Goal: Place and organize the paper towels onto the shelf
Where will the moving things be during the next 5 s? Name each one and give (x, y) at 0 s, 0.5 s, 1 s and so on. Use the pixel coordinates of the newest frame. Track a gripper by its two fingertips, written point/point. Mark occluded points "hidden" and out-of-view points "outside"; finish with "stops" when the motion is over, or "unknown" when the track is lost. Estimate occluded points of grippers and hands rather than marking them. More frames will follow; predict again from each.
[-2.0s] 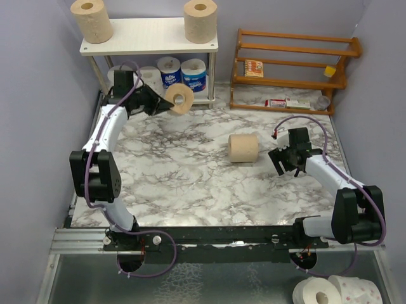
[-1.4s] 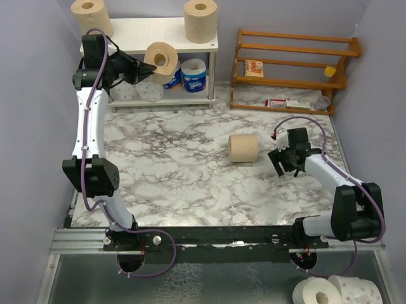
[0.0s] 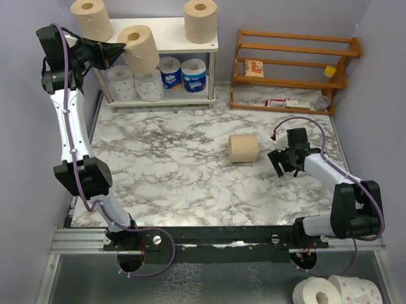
brown paper towel roll: (139, 49) (121, 23) (125, 23) (128, 22) stops
brown paper towel roll: (243, 148) (243, 148) (243, 148) (243, 148) (243, 148) (243, 148) (243, 148) (243, 148) (246, 148) (250, 149) (254, 147)
robot's left gripper: (123, 45)/(123, 44) (106, 20)/(106, 19) (112, 29)/(111, 28) (118, 28)/(117, 16) (121, 33)/(131, 12) (196, 77)/(205, 90) (222, 142)/(231, 156) (227, 139)/(234, 150) (236, 141)/(244, 144) (238, 146)/(246, 147) (245, 150)/(245, 150)

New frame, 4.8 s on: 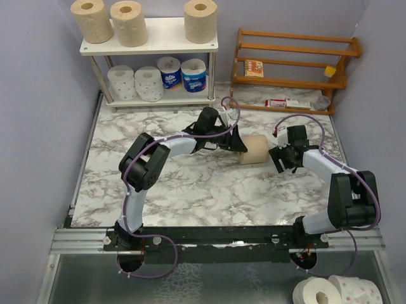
brown paper towel roll: (254, 149) (255, 143) (222, 133) (225, 132) (225, 132) (225, 132) (226, 133) (228, 134) (224, 116) (199, 70) (182, 46)
robot's left gripper: (242, 149)/(247, 150) (246, 141)/(246, 142) (230, 110)/(230, 110) (212, 105)/(221, 123) (224, 109)/(229, 121) (220, 107)/(224, 114) (220, 118)/(224, 122) (223, 128)/(223, 129) (233, 110)/(233, 111) (202, 69)/(203, 71) (187, 50)/(188, 51)

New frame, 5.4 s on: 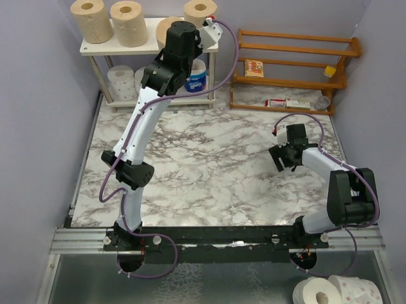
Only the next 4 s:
brown paper towel roll: (171, 38) (163, 29) (159, 25) stops
robot's left gripper: (176, 43)/(177, 44) (163, 33)/(164, 34) (163, 29)/(164, 30) (161, 19)/(172, 29) (153, 4)/(178, 20) (192, 14)/(220, 35) (281, 176)/(280, 203) (284, 187)/(287, 215) (281, 181)/(285, 209)

